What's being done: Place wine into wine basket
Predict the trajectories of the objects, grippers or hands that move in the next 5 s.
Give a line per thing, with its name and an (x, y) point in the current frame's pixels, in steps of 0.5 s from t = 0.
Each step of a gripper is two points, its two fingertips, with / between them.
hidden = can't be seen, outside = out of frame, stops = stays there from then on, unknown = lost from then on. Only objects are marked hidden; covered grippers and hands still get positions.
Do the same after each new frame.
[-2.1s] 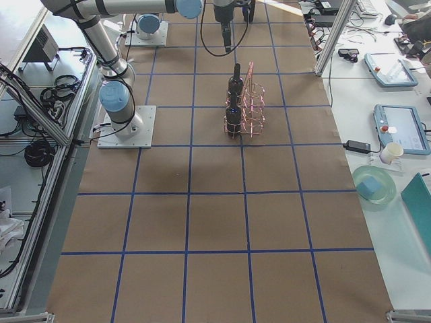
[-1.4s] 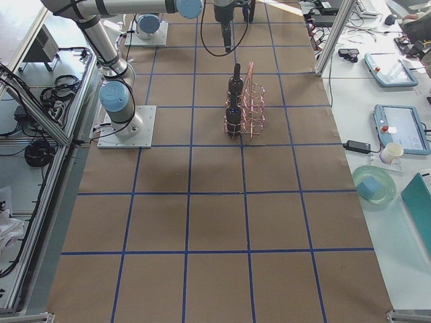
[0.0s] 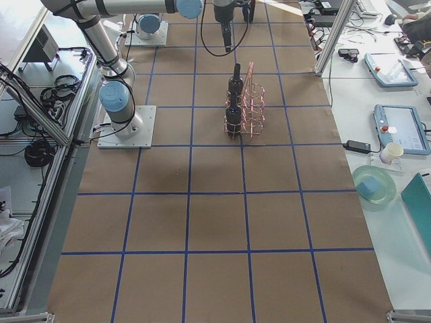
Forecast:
dark wine bottle: (251, 7) (244, 10) (236, 16) (227, 31) (221, 42) (218, 48) (215, 53) stops
robot's left gripper: outside outside outside (222, 9)/(224, 12) (214, 23)/(216, 26) (212, 28)/(214, 31) (210, 29)/(213, 34) (213, 21)/(220, 30) (224, 2)/(230, 10) outside outside
robot's right gripper: (226, 39)/(228, 52) (226, 39)/(227, 52) (226, 39)/(227, 52) (226, 39)/(228, 52) (226, 39)/(228, 53) (226, 39)/(228, 53) (226, 38)/(228, 52) (226, 34)/(228, 47) (226, 35)/(228, 49) (223, 35)/(225, 48) (216, 21)/(216, 34)

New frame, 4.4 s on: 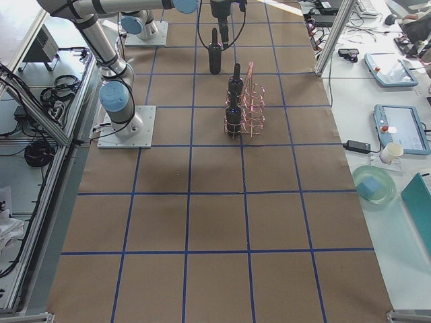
dark wine bottle: (215, 54) (215, 54) (215, 54) (215, 54) (215, 54) (215, 54) (215, 52) (216, 51) (215, 55) (217, 68) (227, 75)
robot's right gripper: (224, 36)/(226, 49) (217, 23)/(216, 35) (212, 15)/(211, 25) (211, 19)/(211, 30) (212, 26)/(212, 36) (212, 31)/(212, 39) (213, 34)/(213, 38) (215, 28)/(215, 32) (208, 35)/(209, 39) (213, 45)/(214, 49) (228, 52)/(229, 57)

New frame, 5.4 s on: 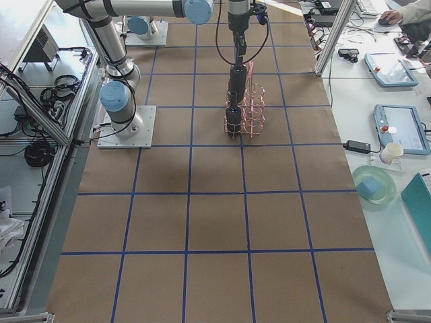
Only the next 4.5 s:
dark wine bottle: (238, 80) (239, 85) (240, 89) (239, 93) (237, 98) (236, 102) stops
robot's right gripper: (237, 57)/(239, 62) (240, 62)/(242, 67) (239, 65)/(241, 70) (239, 71)/(241, 76) (237, 79)/(239, 84) (241, 69)/(246, 80) (241, 35)/(246, 49) (233, 21)/(238, 34) (231, 22)/(236, 35) (228, 23)/(232, 36)

